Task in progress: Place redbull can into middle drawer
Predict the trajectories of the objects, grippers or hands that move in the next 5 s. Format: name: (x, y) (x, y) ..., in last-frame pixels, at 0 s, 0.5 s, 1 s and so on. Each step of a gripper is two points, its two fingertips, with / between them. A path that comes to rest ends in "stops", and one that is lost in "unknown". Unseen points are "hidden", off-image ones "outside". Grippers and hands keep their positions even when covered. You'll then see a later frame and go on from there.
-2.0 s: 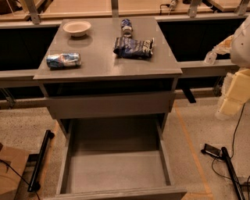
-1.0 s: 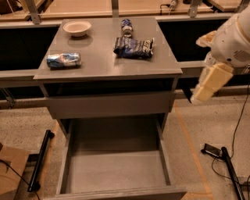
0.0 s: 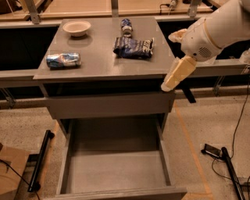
blue and silver Red Bull can: (64, 61) (64, 61) (64, 61) (64, 61) (64, 61) (64, 61) (64, 61) (64, 61) (64, 61) (62, 59) (73, 54)
robot gripper with yellow fingers: (164, 88)/(170, 37) (141, 77)/(146, 32) (129, 70)/(133, 30) (121, 71)/(126, 31) (110, 69)/(114, 30) (101, 68)/(106, 32) (90, 69)/(96, 35) (77, 70)/(82, 40) (64, 71)/(69, 45) (62, 69)/(67, 51) (74, 62)/(79, 47)

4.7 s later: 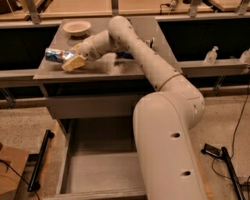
blue and silver Red Bull can: (62, 57) (79, 53) (99, 51) (117, 57) (122, 72) (121, 88) (116, 111) (113, 130) (111, 135) (107, 144) (104, 158)
robot gripper with yellow fingers: (64, 68)/(69, 51) (80, 59)/(84, 45) (99, 55)/(103, 41) (117, 62)/(121, 46) (123, 77)/(127, 61) (122, 92)/(126, 78) (117, 116)/(121, 102) (114, 136)/(119, 122) (112, 141)/(117, 128) (109, 149)/(113, 137) (105, 162)/(109, 152)

